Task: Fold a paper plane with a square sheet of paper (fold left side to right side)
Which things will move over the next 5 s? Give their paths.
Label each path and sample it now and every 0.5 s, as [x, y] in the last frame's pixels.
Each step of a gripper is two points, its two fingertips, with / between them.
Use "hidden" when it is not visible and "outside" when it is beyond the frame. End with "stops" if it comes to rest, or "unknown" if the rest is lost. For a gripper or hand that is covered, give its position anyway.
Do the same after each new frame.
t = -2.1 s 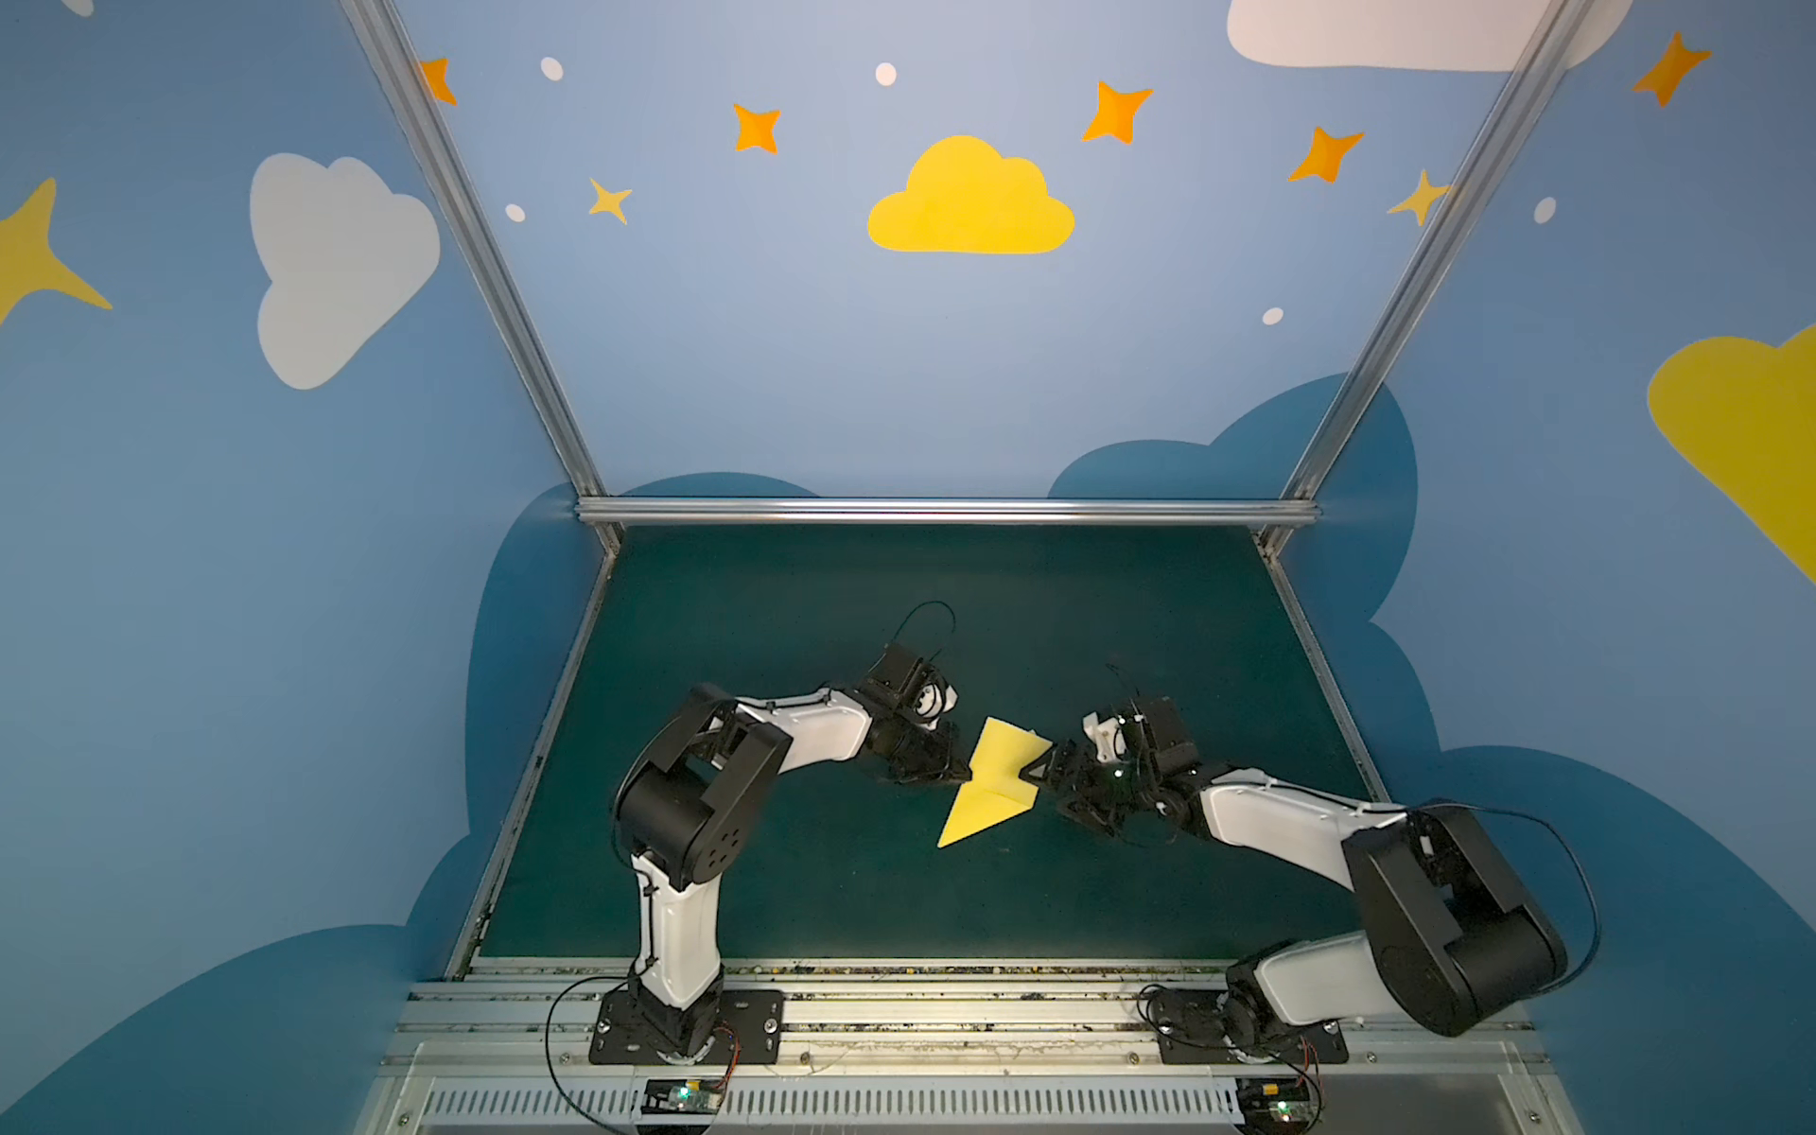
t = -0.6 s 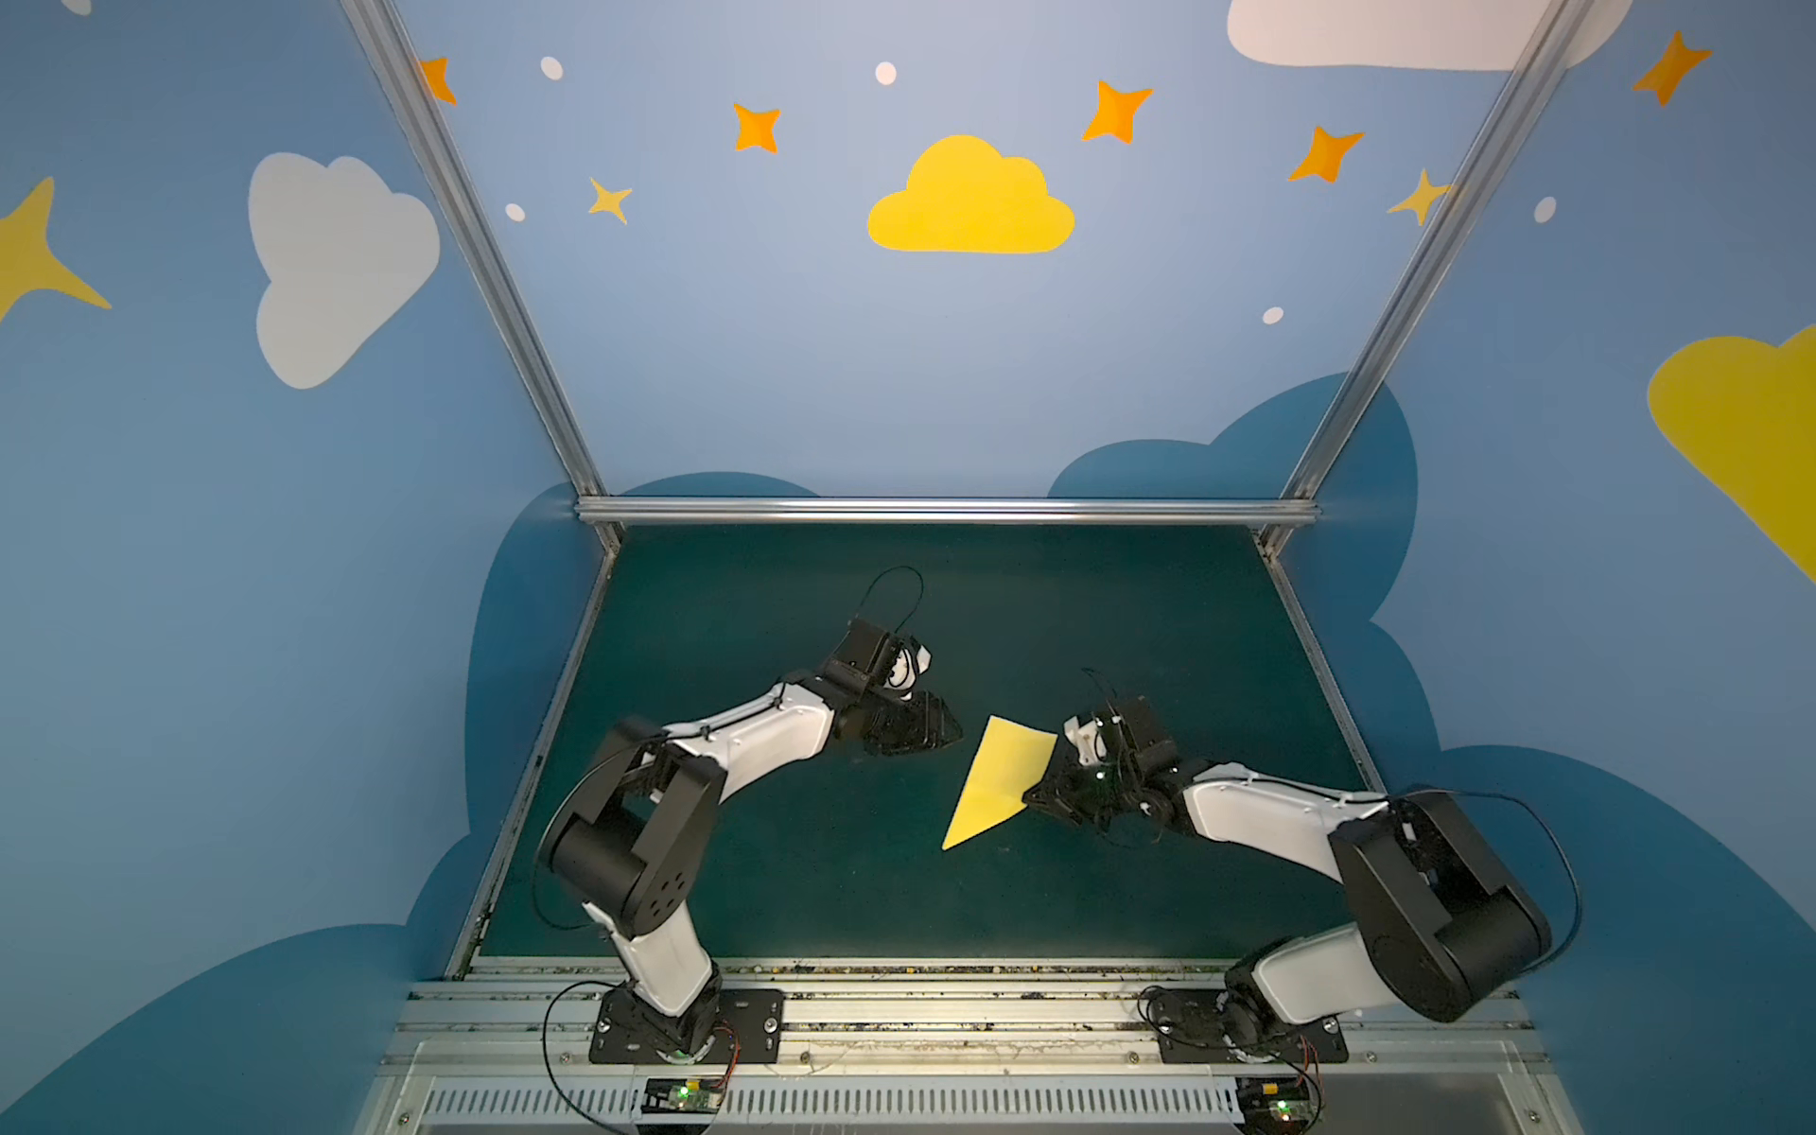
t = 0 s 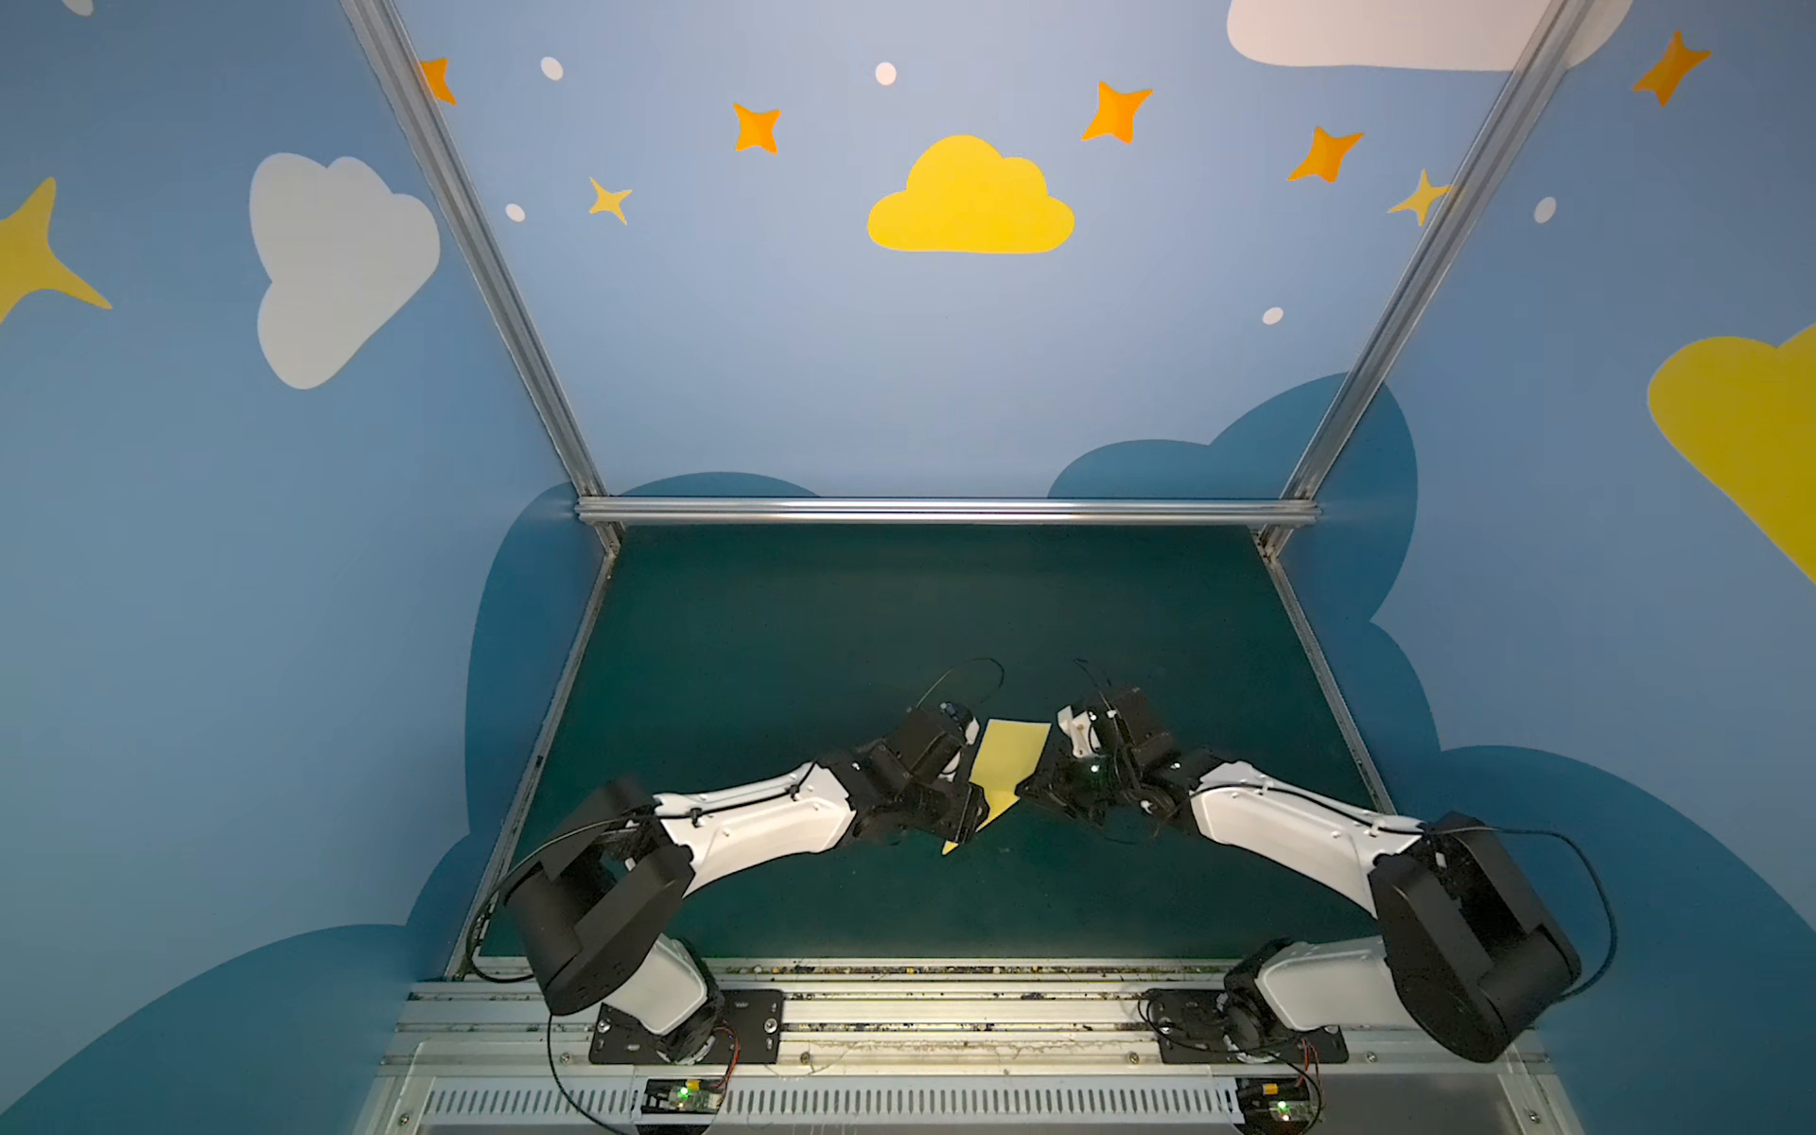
yellow folded paper: [996, 775] [999, 772] [1002, 772] [1002, 772] [1006, 773] [1014, 779] [1021, 784] [1029, 788] [1039, 786] stops
robot's left gripper: [953, 796]/[986, 813] [968, 806]/[1000, 832] [967, 804]/[999, 830] [974, 802]/[997, 822] [974, 807]/[993, 823] [986, 817]/[986, 817] [993, 812]/[993, 812] [1001, 819]/[1002, 819] [999, 820]/[999, 820] [1008, 819]/[1014, 824] [993, 807]/[1017, 827]
robot's right gripper: [1017, 788]/[1017, 788] [1016, 784]/[1016, 784] [1014, 780]/[1014, 781] [1012, 783]/[1012, 783] [1011, 785]/[1011, 785] [1004, 774]/[1017, 785] [1039, 745]/[1061, 764] [1040, 766]/[1068, 786] [1060, 764]/[1093, 795] [1049, 757]/[1079, 795] [1047, 745]/[1075, 783]

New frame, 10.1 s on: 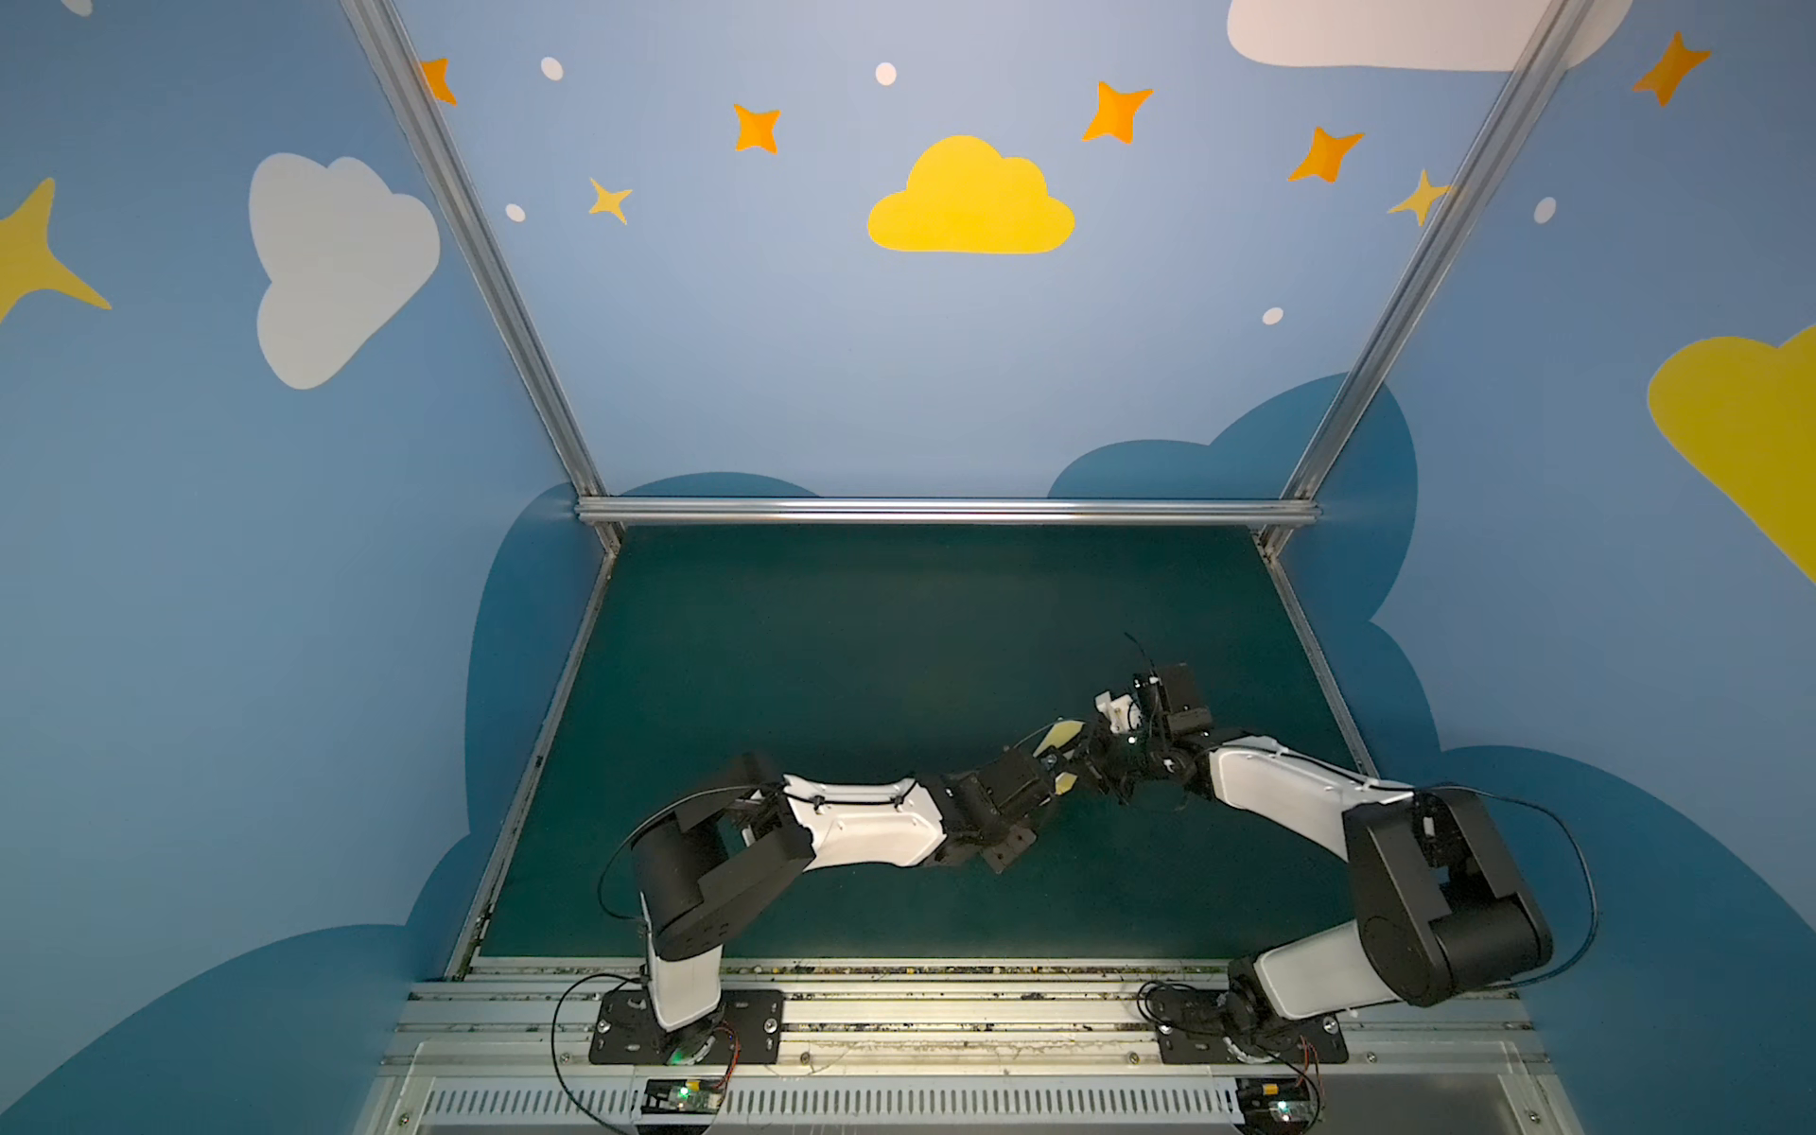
robot's right gripper: [1045, 759]/[1050, 766] [1044, 760]/[1049, 767] [1040, 754]/[1052, 769] [1045, 734]/[1067, 760] [1056, 785]/[1070, 798] [1034, 794]/[1041, 800] [1018, 776]/[1021, 779] stops

